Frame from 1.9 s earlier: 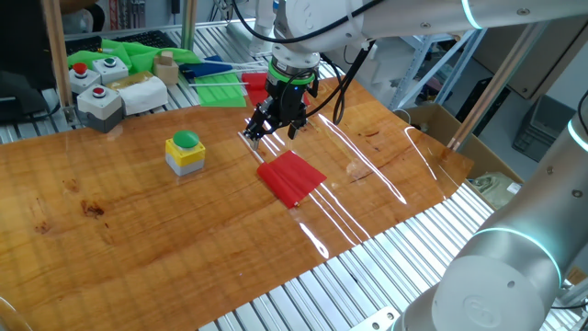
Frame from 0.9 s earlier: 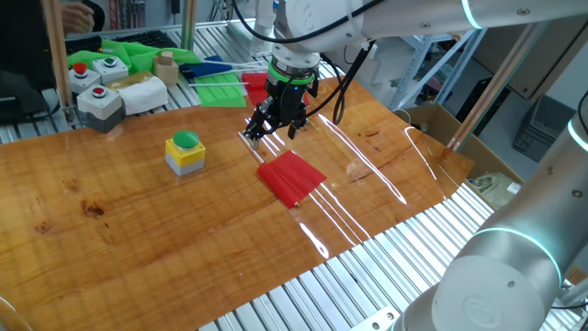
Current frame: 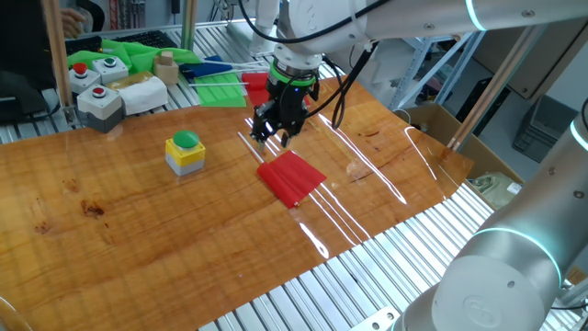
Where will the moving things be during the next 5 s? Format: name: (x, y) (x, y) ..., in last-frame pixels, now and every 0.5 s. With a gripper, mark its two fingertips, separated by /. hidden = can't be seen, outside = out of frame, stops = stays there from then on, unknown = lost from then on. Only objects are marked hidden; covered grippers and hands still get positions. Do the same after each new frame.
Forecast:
gripper: (259, 150)/(282, 146) (268, 152)/(271, 152) (269, 156)/(269, 156) (270, 162)/(270, 162) (267, 167)/(267, 167) (267, 172)/(267, 172) (264, 175)/(264, 175) (263, 178)/(263, 178) (262, 180)/(262, 180) (268, 176)/(268, 176) (258, 168)/(266, 166)

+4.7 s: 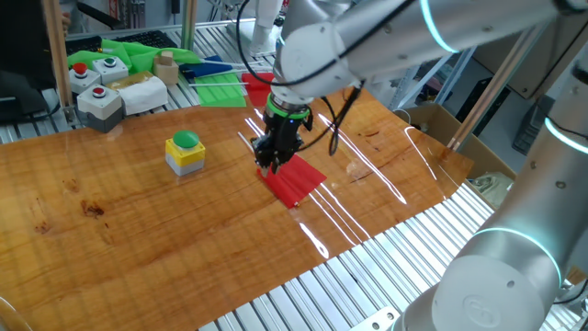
gripper: (266, 175)/(269, 174) (256, 165)/(263, 164) (252, 159)/(265, 157) (250, 153)/(264, 151) (252, 147)/(265, 145) (251, 148)/(264, 145) (250, 146)/(263, 144) (254, 146)/(259, 145) stops

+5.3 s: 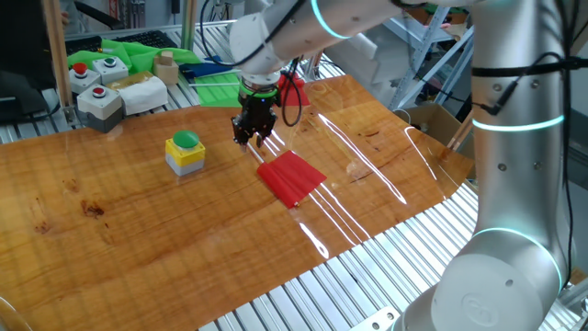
red flag on white stick: (288, 177) (288, 177) (288, 177) (288, 177) (288, 177) (287, 177) (287, 177) (287, 174) (287, 171) (289, 162) (293, 155)
gripper: (244, 150)/(256, 147) (246, 152)/(258, 149) (244, 153)/(256, 149) (248, 153)/(254, 151) (248, 153)/(254, 151) (251, 152)/(252, 152) (253, 150)/(254, 150) (254, 144)/(255, 144) (254, 131)/(255, 131) (255, 123)/(256, 123) (261, 113)/(261, 113)

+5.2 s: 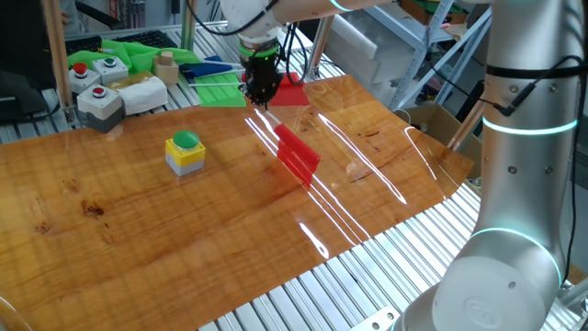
red flag on white stick: (296, 154) (301, 150) (302, 148) (282, 156) (255, 164) (271, 158) (294, 146) (294, 145) (281, 156) (273, 166) (274, 175)
gripper: (266, 109)/(267, 108) (276, 103)/(276, 103) (270, 107)/(271, 107) (246, 112)/(247, 112) (240, 114)/(241, 114) (262, 106)/(263, 106) (271, 103)/(272, 103) (259, 115)/(259, 115) (247, 124)/(247, 123) (243, 130)/(244, 130) (246, 140)/(248, 140)

